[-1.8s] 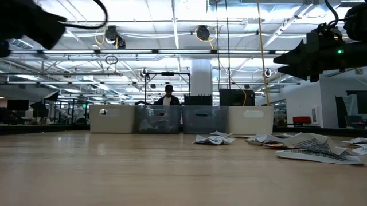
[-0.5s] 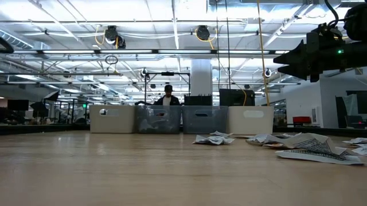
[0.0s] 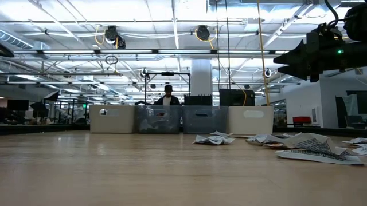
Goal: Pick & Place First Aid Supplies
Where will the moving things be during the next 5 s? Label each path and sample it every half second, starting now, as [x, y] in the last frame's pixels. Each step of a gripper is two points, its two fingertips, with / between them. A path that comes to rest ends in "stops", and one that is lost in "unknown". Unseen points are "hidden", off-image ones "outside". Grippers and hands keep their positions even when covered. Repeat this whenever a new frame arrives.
wrapped gauze roll: hidden hidden hidden hidden [74, 71] [111, 91] [148, 112] hidden hidden hidden hidden
robot's left gripper: outside outside outside outside [75, 73]/[75, 73] [137, 85]/[138, 85] [154, 106]/[154, 106] [155, 117]/[159, 116] [150, 104]/[161, 101] [157, 86]/[168, 80] [104, 74]/[108, 61]

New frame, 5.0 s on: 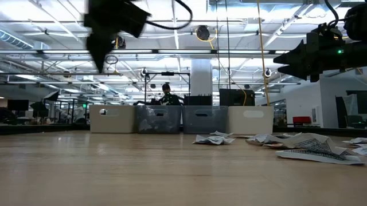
wrapped gauze roll: hidden hidden hidden hidden hidden hidden hidden hidden [25, 70] [79, 87] [124, 89]
robot's left gripper: [104, 74]/[108, 61] outside outside outside outside outside outside outside [39, 75]/[40, 74] [84, 93]/[84, 93] [128, 91]/[128, 90]

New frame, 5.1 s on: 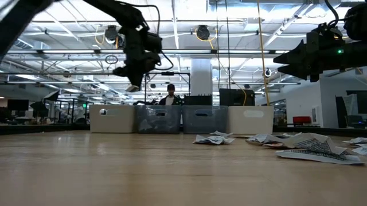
wrapped gauze roll: [133, 89] [147, 108] [155, 118] hidden hidden hidden hidden hidden hidden hidden hidden
robot's left gripper: [136, 90]/[136, 90] [157, 106]/[157, 106] [154, 116]/[159, 115] [152, 98]/[165, 93] [138, 56]/[149, 47] [105, 59]/[111, 48] [98, 72]/[101, 61] [96, 69]/[99, 56] stops
robot's right gripper: [275, 64]/[279, 71] [275, 64]/[279, 71] [275, 64]/[279, 71] [275, 64]/[279, 71] [275, 64]/[279, 71] [275, 64]/[279, 71] [275, 64]/[279, 71] [275, 64]/[279, 71] [275, 64]/[279, 71] [275, 64]/[279, 71] [275, 49]/[280, 57]

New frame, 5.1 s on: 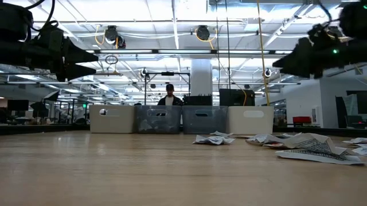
small white packet: hidden hidden hidden hidden hidden [296, 133] [295, 100] [268, 87] [243, 80] [222, 98] [202, 116]
robot's right gripper: [274, 53]/[281, 59] [269, 63]/[282, 67] [278, 68]/[296, 75] [290, 103]/[307, 106] [294, 131]/[306, 130] [300, 134]/[302, 134] [297, 98]/[297, 98] [291, 67]/[291, 67] [244, 78]/[244, 78] [212, 90]/[212, 90] [206, 116]/[206, 116]

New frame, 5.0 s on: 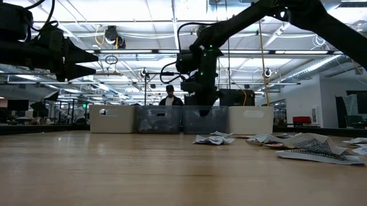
small white packet: [288, 136] [288, 136] [288, 136] [288, 136] [288, 136] [288, 136] [288, 136] [288, 136] [288, 116] [284, 85] [263, 77]
robot's right gripper: [206, 116]/[206, 116] [203, 117]/[208, 117] [210, 96]/[216, 96] [221, 77]/[227, 79] [272, 71]/[274, 74] [281, 91]/[282, 91] [287, 130]/[287, 129] [293, 143]/[293, 141] [294, 125]/[294, 125] [285, 78]/[285, 78] [264, 75]/[264, 75]

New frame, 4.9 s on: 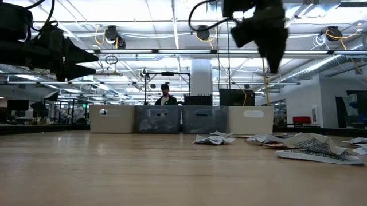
small white packet: [270, 74] [233, 89] [222, 100] [211, 110] [205, 117] hidden hidden hidden hidden hidden hidden
robot's right gripper: [272, 72]/[272, 72] [238, 87]/[238, 87] [220, 93]/[220, 93] [210, 106]/[210, 106] [206, 116]/[208, 115] [207, 110]/[210, 109] [220, 87]/[218, 88] [225, 81]/[218, 82] [306, 81]/[290, 84] outside/[357, 77] outside

